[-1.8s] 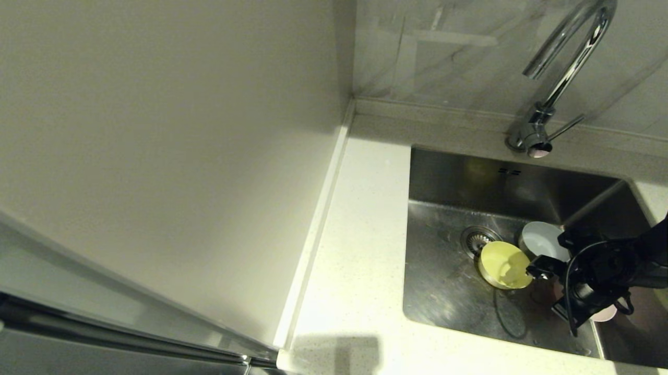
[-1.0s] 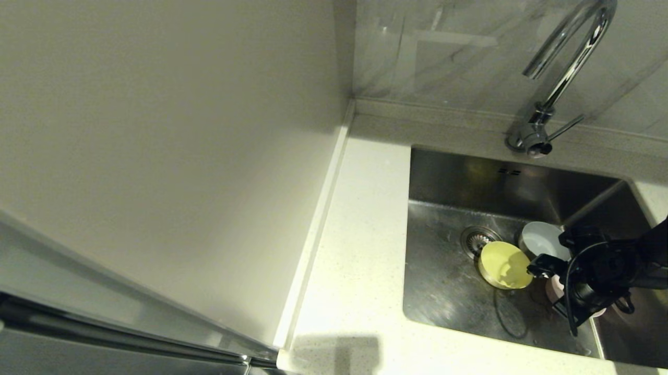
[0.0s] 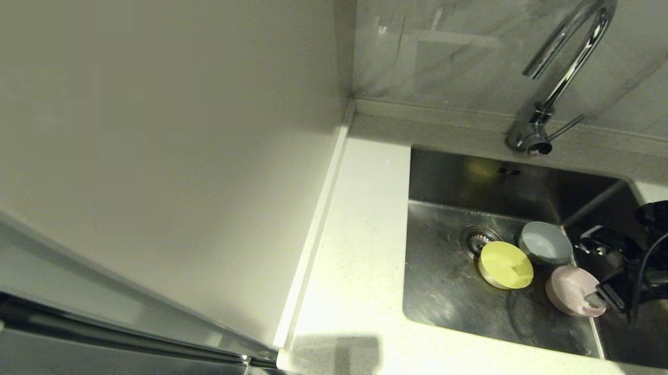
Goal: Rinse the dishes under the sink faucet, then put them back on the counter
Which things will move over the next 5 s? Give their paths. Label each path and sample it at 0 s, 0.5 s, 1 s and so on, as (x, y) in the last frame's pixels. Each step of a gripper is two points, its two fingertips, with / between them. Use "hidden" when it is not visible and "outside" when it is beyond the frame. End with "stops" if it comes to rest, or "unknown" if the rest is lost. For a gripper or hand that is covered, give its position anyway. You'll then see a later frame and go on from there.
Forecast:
robot's right gripper: (589, 304)/(626, 284) (618, 272)/(667, 259) (651, 183)/outside (664, 156)/outside (657, 155)/outside (627, 135)/outside (628, 133)/outside (628, 143)/outside (635, 143)/outside (655, 144)/(656, 144) (653, 145)/(655, 145)

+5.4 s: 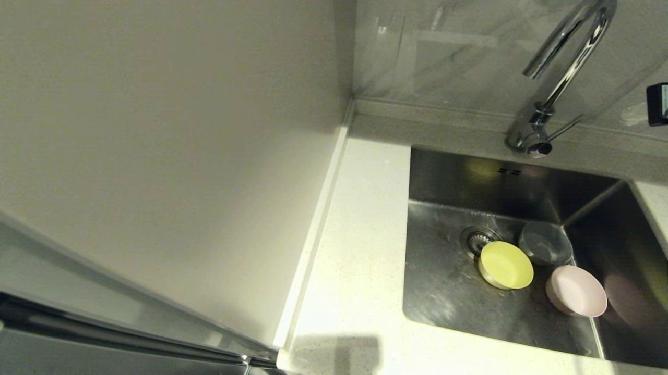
robot's right gripper: (623, 123)/(625, 122) (598, 109)/(600, 109) (596, 106)/(598, 106) (584, 106)/(585, 106) (580, 108)/(581, 108) (578, 111)/(580, 111) (576, 115)/(578, 115) (586, 118)/(587, 117) (594, 123)/(595, 123) (602, 112)/(603, 112) (584, 108)/(586, 108)

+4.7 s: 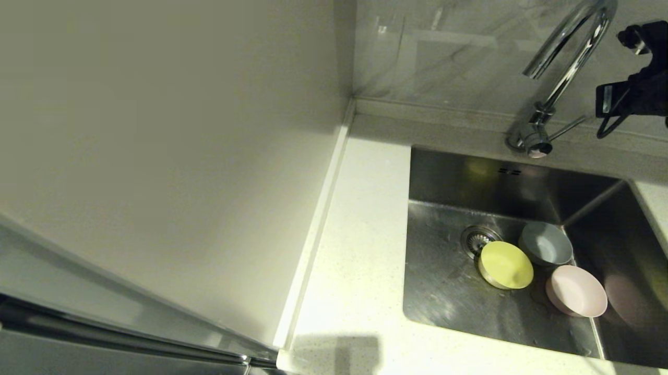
robot's right gripper: (602, 106)/(603, 106) (576, 112)/(578, 112) (572, 117)/(573, 117) (587, 116)/(589, 115) (597, 123)/(599, 123) (606, 122)/(607, 121) (595, 112)/(596, 112) (579, 111)/(581, 111) (572, 112)/(573, 111) (564, 114)/(566, 113) (557, 111)/(559, 111)

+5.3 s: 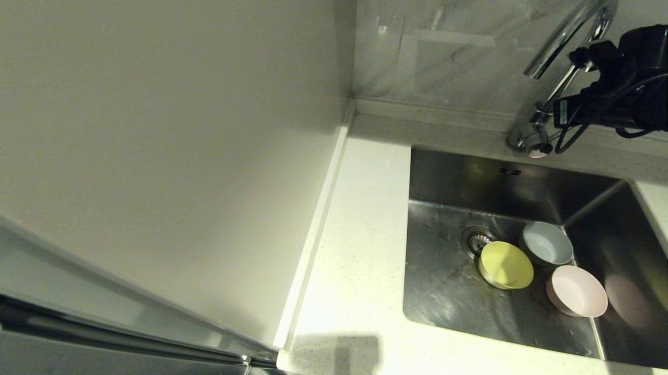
chrome faucet lever: (566, 129) (566, 131) (567, 131) (567, 131) (567, 132) (567, 132) (568, 135) (569, 139) stops
robot's right gripper: (560, 112)/(562, 112) (578, 116)/(579, 115) (589, 125)/(591, 124) (590, 119)/(592, 119) (570, 107)/(572, 107) (562, 121)/(563, 121) (566, 132)/(567, 131) (576, 138)/(577, 137) (579, 146)/(580, 145) (583, 144)/(584, 143) (607, 121)/(609, 121)

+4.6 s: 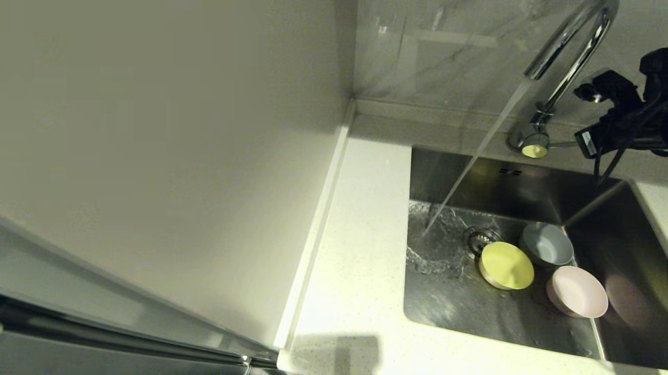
robot's right gripper: (586, 141)/(587, 141) (615, 114)/(617, 113) outside outside outside outside outside outside stops

